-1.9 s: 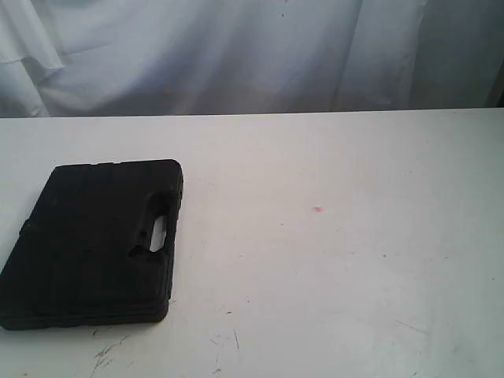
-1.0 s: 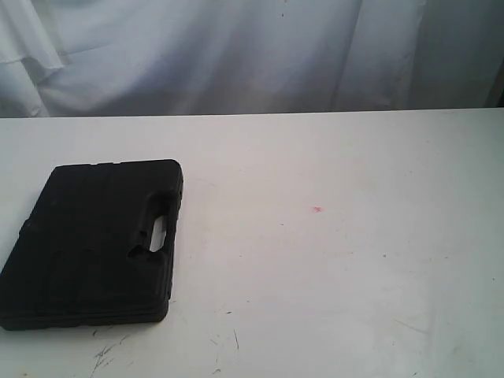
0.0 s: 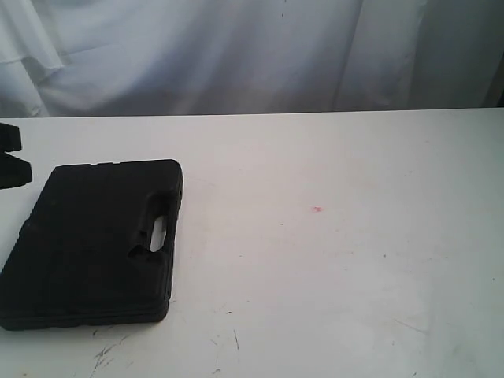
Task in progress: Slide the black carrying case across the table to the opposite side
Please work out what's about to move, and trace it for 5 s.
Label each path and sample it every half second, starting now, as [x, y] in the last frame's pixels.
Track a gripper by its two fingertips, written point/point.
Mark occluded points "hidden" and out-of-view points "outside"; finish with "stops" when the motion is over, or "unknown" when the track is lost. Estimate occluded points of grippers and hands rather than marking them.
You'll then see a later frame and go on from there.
black carrying case: [95, 244] [95, 244] [95, 244] [95, 244] [95, 244] [131, 247] [172, 249] [210, 247] [232, 241] [236, 239] [232, 235]
robot's left gripper: [27, 173]/[27, 173] [114, 169]/[114, 169] [170, 209]/[195, 206] [173, 217]/[196, 214] [176, 223]/[186, 222] [220, 229]/[230, 227] [260, 232]/[270, 229] [292, 231]/[302, 228] [318, 222]/[328, 219] [317, 223]/[330, 219] [309, 216]/[342, 208]

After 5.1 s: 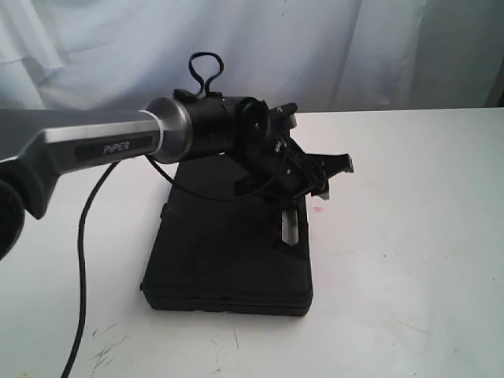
robot's left gripper: [308, 206]/[341, 199] [318, 165]/[326, 163] [257, 142]/[257, 142] [205, 169]/[205, 169] [180, 187]/[180, 187] [100, 165]/[100, 165] outside outside outside outside outside

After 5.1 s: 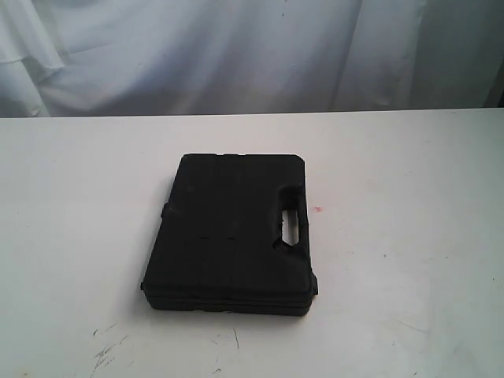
robot's right gripper: outside outside outside outside outside outside outside outside outside [482, 246]/[482, 246] [383, 179]/[383, 179]

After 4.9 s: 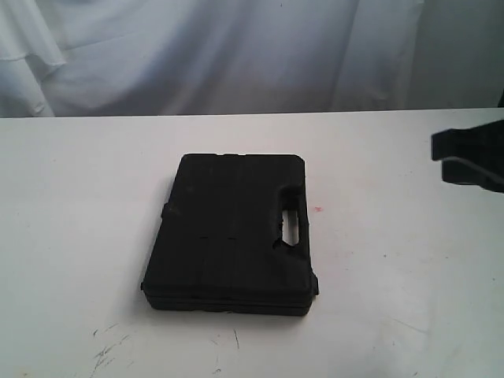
black carrying case: [231, 235] [231, 235] [231, 235] [231, 235] [232, 235] [258, 235] [322, 235] [362, 232] [380, 228] stops
robot's right gripper: [416, 182]/[416, 182] [297, 198]/[297, 198] [256, 205]/[283, 205] [257, 214]/[284, 214] [254, 233]/[276, 232] [278, 233]/[289, 232] [349, 223]/[360, 221] [379, 218]/[390, 217] [394, 215]/[405, 213] [391, 212]/[406, 209] [388, 169]/[406, 169]

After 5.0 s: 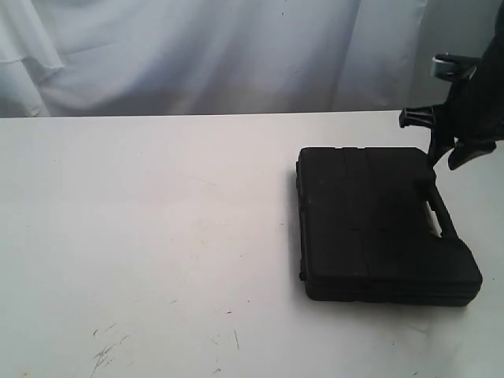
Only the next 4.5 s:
robot's right gripper: [388, 169]/[406, 169] [423, 94]/[423, 94] [487, 62]/[487, 62] outside outside outside outside stops

